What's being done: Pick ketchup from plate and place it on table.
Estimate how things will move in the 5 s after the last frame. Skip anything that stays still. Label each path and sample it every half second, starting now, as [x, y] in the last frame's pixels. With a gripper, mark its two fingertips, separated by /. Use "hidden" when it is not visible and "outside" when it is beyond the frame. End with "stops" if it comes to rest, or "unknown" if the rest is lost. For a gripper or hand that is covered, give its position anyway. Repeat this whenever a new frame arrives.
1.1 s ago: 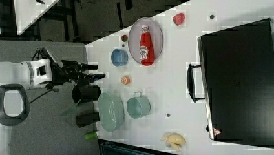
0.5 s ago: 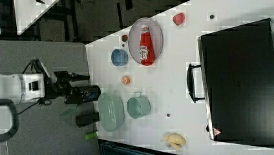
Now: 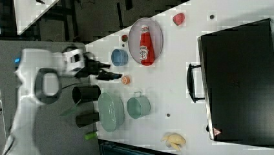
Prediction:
red ketchup bottle: [146, 47] [146, 47] [146, 47] [146, 47] [146, 46] [145, 45] [140, 51] [129, 55] [118, 60] [143, 76] [163, 89]
black two-finger gripper: [122, 76]/[110, 66] [137, 64]/[128, 58] [150, 53]/[143, 50] [151, 49]/[144, 46] [152, 48]/[144, 46] [153, 47]/[145, 45] [149, 54]/[141, 52] [139, 59]/[130, 58] [129, 65]/[119, 64] [153, 81]/[144, 79] [170, 91]/[162, 90]

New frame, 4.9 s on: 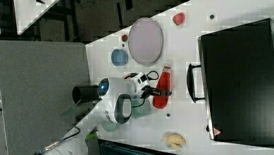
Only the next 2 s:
black two-finger gripper: [172, 93]/[163, 91] [166, 84]/[158, 85] [146, 78]/[136, 75] [119, 74]/[108, 65] [101, 71]/[89, 58]

